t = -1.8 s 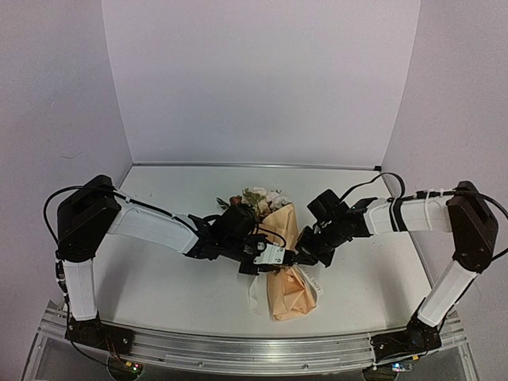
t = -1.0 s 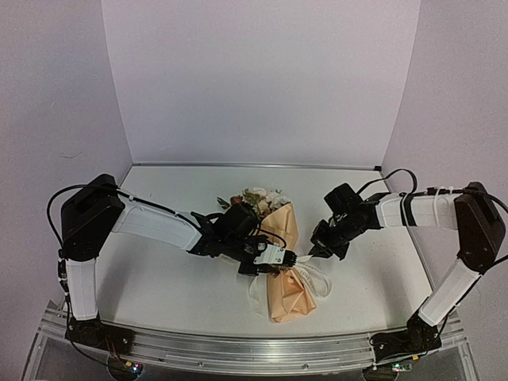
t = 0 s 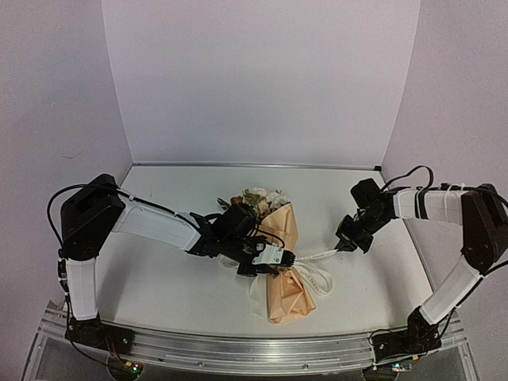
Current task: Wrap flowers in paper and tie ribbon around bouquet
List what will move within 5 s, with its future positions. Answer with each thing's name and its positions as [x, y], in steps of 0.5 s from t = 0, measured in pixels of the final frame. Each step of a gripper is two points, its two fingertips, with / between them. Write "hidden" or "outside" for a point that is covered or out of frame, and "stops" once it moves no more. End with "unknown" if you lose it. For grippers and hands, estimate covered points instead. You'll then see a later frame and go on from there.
left gripper: [294, 261]/[279, 272] [292, 257]/[278, 272] [288, 231]/[279, 256] [252, 218]/[248, 231] [231, 241]/[227, 245] [232, 256]/[229, 261] [237, 255]/[234, 263] [240, 255]/[235, 265] [241, 255]/[235, 268] [240, 250]/[233, 266] [232, 244]/[226, 257]
right gripper: [335, 248]/[338, 251] [340, 247]/[345, 251] [345, 243]/[354, 248] [341, 262]/[351, 265] [336, 277]/[344, 281] [333, 280]/[343, 285] [331, 280]/[340, 285] [327, 280]/[336, 285] [325, 280]/[334, 285] [324, 281]/[331, 284] [329, 282]/[333, 285]

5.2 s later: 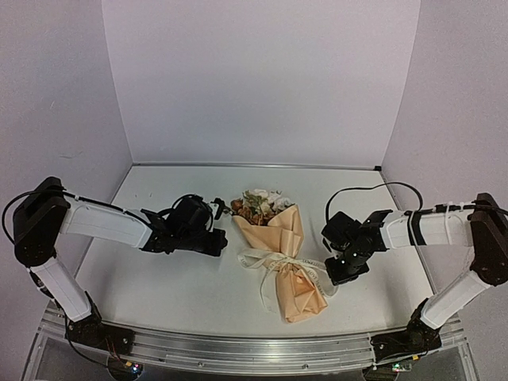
flower bouquet in peach paper: [279, 251] [279, 251] [279, 251] [279, 251] [279, 251] [264, 250] [257, 249] [257, 249] [257, 249] [254, 255] [252, 256]
cream printed ribbon: [287, 269] [287, 269] [287, 268] [286, 268] [286, 268] [271, 264] [265, 266] [263, 266] [262, 265] [259, 265] [255, 264]
left gripper: [227, 241]/[221, 252] [226, 257]/[216, 266] [243, 260]/[239, 273] [250, 258]/[246, 271] [248, 260]/[245, 266] [228, 251]/[225, 255] [221, 250]/[217, 255] [221, 250]/[218, 255] [222, 249]/[218, 253] [213, 250]/[211, 254] [207, 251]/[205, 254]
right gripper: [332, 283]/[336, 285] [332, 282]/[336, 285] [333, 278]/[337, 281] [334, 277]/[338, 280] [335, 278]/[339, 280] [325, 277]/[329, 279] [309, 278]/[317, 281] [295, 283]/[305, 290] [282, 285]/[292, 295] [292, 289]/[298, 296] [294, 289]/[299, 295]

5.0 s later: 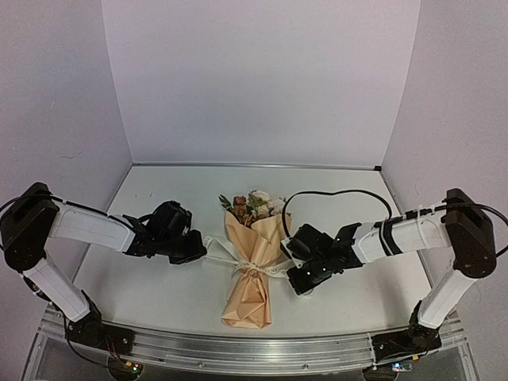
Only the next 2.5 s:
left gripper: [207, 251]/[205, 254] [210, 248]/[207, 252] [211, 237]/[206, 243] [202, 186]/[197, 197] [195, 164]/[190, 177] [191, 160]/[188, 173]
right gripper: [294, 289]/[298, 295] [299, 287]/[305, 293] [302, 287]/[312, 294] [319, 256]/[326, 262] [329, 242]/[334, 247] [332, 240]/[337, 245]

